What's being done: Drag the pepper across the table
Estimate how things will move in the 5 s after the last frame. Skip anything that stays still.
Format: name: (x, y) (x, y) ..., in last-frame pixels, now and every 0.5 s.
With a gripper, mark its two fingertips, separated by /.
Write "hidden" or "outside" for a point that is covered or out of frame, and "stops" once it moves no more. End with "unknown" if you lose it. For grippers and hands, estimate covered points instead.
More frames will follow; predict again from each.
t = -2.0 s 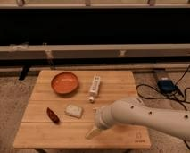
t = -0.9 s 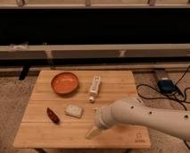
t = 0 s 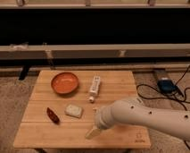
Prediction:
white rectangular sponge: (74, 111) (74, 111) (74, 111) (74, 111) (74, 111) (70, 109) stops
robot's right gripper: (86, 136)/(90, 110) (84, 135)/(88, 109) (64, 131)/(68, 107) (52, 132)/(57, 110) (59, 128)/(63, 108) (58, 130)/(61, 115) (55, 134)/(60, 113) (56, 134)/(60, 116) (55, 133)/(58, 120) (55, 135)/(58, 119) (53, 138)/(59, 118)

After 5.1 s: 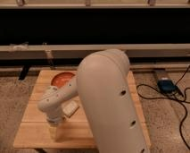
dark red pepper: hidden hidden hidden (51, 117) hidden (43, 120) (46, 120) (53, 120) (58, 119) (67, 120) (79, 119)
robot's right gripper: (53, 139)/(59, 118) (51, 136)/(61, 116) (48, 132)/(59, 113) (44, 134)/(56, 115) (49, 131)/(54, 121) (54, 125)/(54, 124) (56, 124)/(57, 123) (67, 125)/(68, 124) (70, 124)/(71, 123) (78, 122)/(78, 121) (89, 118)/(90, 117)

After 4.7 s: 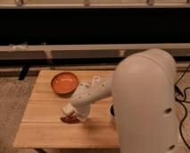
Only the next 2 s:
dark red pepper: (71, 119) (84, 118) (86, 118) (88, 117) (89, 117)
robot's right gripper: (81, 120)/(82, 119) (94, 117)/(94, 115) (96, 120)/(99, 111) (96, 123)/(101, 104) (92, 119)/(96, 99)

